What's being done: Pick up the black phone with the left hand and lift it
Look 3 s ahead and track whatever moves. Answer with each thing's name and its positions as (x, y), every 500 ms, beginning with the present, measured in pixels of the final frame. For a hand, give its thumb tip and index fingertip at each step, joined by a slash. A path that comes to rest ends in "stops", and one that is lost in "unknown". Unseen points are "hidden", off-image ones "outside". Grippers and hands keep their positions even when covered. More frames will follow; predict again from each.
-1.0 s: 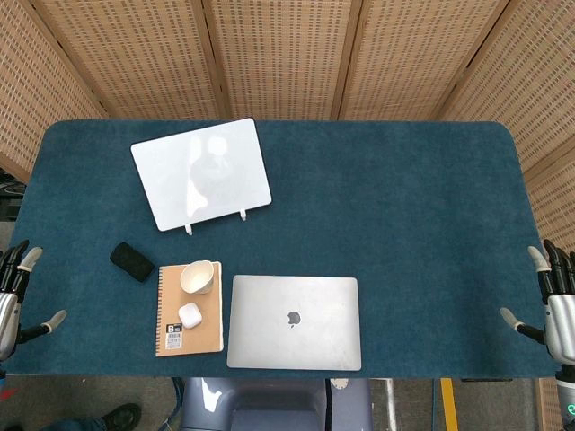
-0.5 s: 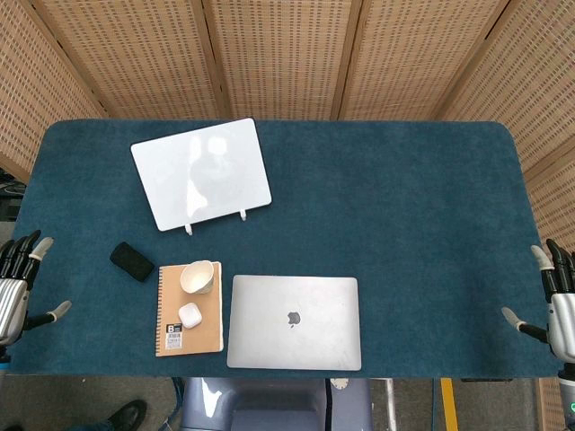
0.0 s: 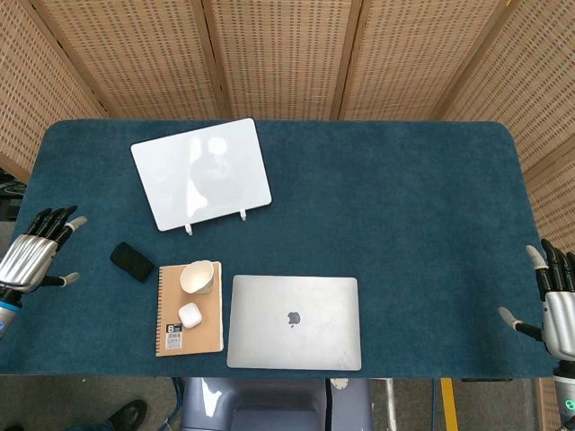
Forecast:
black phone: (132, 261) (132, 261) (132, 261) (133, 263) (133, 237) (152, 199) (163, 185)
left robot hand: (78, 275)/(85, 218) (111, 278)/(128, 236) (130, 279)/(148, 242) (136, 279)/(146, 252) (133, 254)/(143, 226) (152, 217)/(165, 192) (164, 203)/(180, 180)

